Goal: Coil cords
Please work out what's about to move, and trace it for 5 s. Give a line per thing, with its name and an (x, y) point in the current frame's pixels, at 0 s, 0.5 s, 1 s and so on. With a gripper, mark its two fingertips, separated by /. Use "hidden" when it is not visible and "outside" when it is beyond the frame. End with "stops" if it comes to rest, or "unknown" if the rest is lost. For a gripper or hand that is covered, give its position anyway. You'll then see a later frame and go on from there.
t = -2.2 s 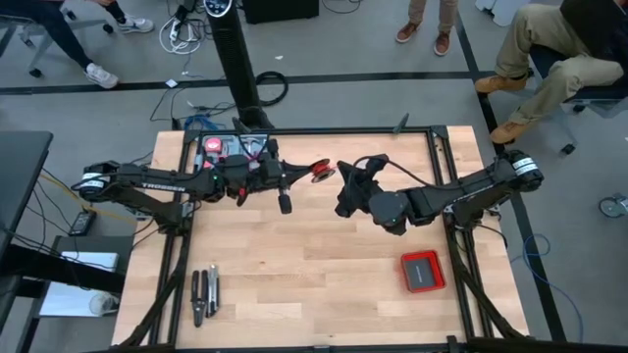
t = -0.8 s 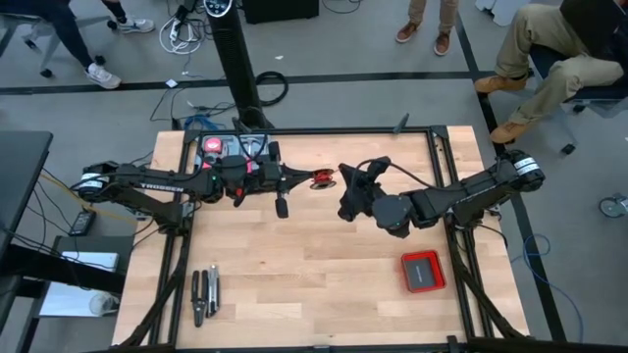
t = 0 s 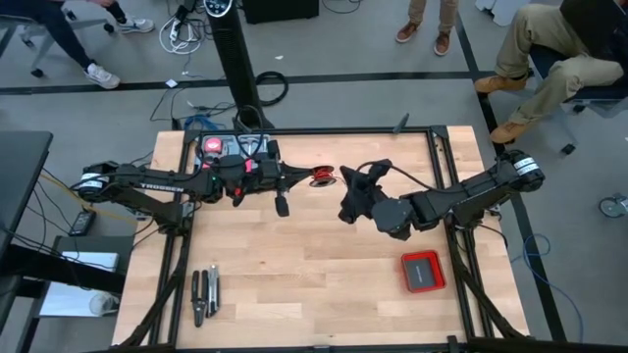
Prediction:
red wire spool: (323, 176) (323, 177) (321, 177) (316, 192) (307, 213) (301, 226) (308, 235) stops
robot's left gripper: (312, 172)/(312, 172) (313, 173)/(313, 173) (312, 171)/(312, 171) (310, 184)/(310, 184) (301, 206)/(301, 206) (297, 220)/(297, 220) (305, 228)/(305, 228) stops
robot's right gripper: (340, 168)/(340, 168) (356, 178)/(357, 177) (345, 191)/(346, 189) (339, 185)/(340, 183) (346, 213)/(347, 212) (347, 214)/(347, 213) (354, 216)/(354, 215) stops

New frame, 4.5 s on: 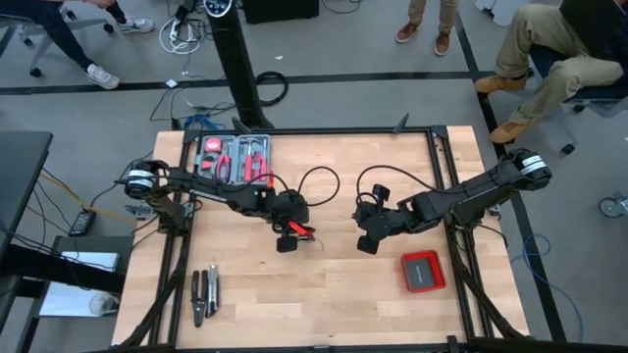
robot's left gripper: (302, 226)/(302, 228) (302, 225)/(302, 230) (297, 223)/(297, 228) (302, 202)/(301, 208) (278, 200)/(278, 205) (269, 195)/(270, 200) (262, 171)/(264, 175) (261, 168)/(264, 172) (253, 171)/(255, 175) (244, 177)/(247, 181) (237, 174)/(240, 178)
robot's right gripper: (353, 217)/(354, 216) (353, 217)/(353, 216) (356, 216)/(356, 214) (370, 223)/(370, 222) (383, 236)/(382, 235) (378, 218)/(378, 217) (382, 214)/(382, 213) (404, 197)/(404, 196) (402, 200)/(401, 199) (393, 210)/(393, 209) (393, 210)/(393, 209)

